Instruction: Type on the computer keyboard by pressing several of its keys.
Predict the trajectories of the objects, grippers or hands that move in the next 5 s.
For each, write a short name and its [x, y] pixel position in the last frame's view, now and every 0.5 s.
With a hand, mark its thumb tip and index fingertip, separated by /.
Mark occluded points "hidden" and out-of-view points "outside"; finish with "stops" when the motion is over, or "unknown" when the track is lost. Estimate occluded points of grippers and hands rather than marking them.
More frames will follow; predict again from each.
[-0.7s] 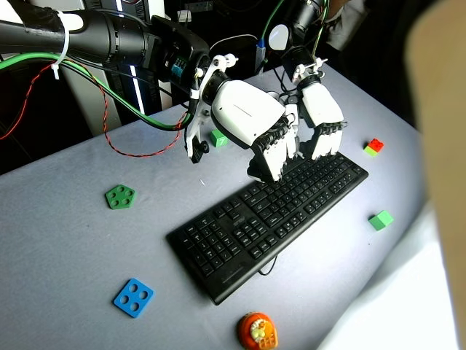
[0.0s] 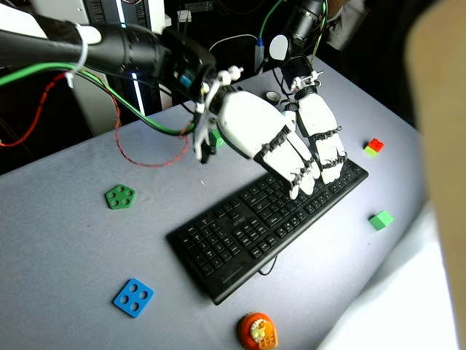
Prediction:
left white robot hand: [277, 149]/[317, 178] [277, 160]/[312, 184] [278, 171]/[307, 191] [280, 171]/[303, 191] [281, 171]/[303, 190] [282, 171]/[312, 189] [277, 163]/[308, 190] [267, 157]/[301, 190] [273, 153]/[307, 184] stops
right white robot hand: [291, 149]/[325, 182] [289, 151]/[322, 183] [288, 152]/[318, 183] [287, 150]/[312, 182] [288, 149]/[313, 182] [288, 149]/[323, 182] [304, 163]/[343, 184] [299, 167]/[347, 186] [300, 164]/[355, 183] [299, 159]/[344, 185] [299, 158]/[343, 184]

